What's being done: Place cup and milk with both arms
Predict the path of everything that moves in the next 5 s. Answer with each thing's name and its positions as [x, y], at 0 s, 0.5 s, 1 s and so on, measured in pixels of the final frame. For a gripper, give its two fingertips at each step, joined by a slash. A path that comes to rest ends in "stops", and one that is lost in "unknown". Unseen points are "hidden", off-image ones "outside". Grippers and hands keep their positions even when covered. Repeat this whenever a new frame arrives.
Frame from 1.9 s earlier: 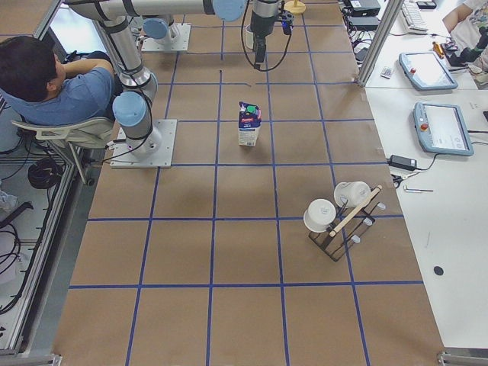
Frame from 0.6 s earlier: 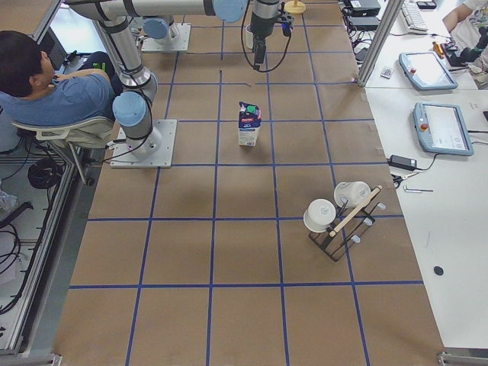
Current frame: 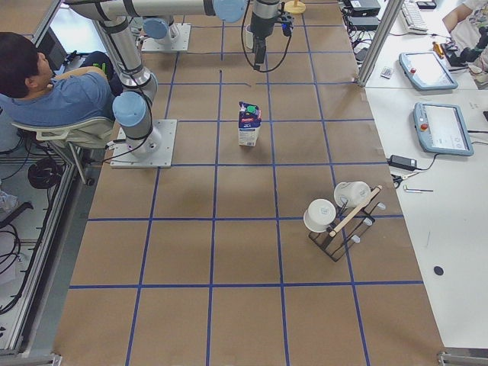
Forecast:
left gripper: [258, 69]/[258, 64] [257, 72]/[257, 66] [256, 74]/[256, 69] [254, 78]/[254, 73] [252, 91]/[253, 86] [250, 104]/[251, 98] [249, 116]/[250, 108] [250, 120]/[250, 112] [251, 121]/[251, 114] [252, 120]/[252, 114] [254, 117]/[254, 113]
right gripper: outside outside outside outside outside outside [253, 28]/[258, 28] [255, 31]/[259, 31] [253, 36]/[257, 36] [241, 49]/[245, 49] [237, 58]/[241, 58]

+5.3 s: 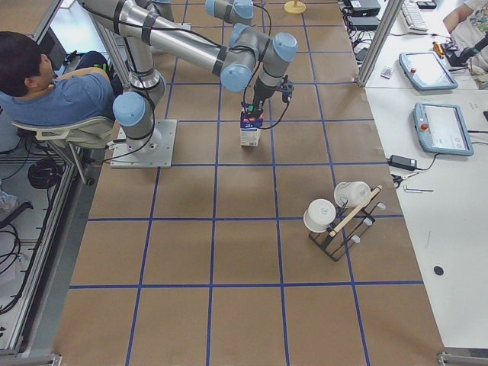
blue and white milk carton: [251, 125] [253, 106] [254, 92] [250, 86] [247, 81] stops
left gripper: [255, 116]/[255, 111] [256, 96]/[256, 91] [256, 80]/[256, 76] [253, 75]/[253, 71] [249, 70]/[249, 66] [249, 70]/[249, 66] [248, 70]/[248, 66] [249, 70]/[249, 65] [251, 68]/[251, 62] [252, 65]/[252, 59] [252, 62]/[252, 56]

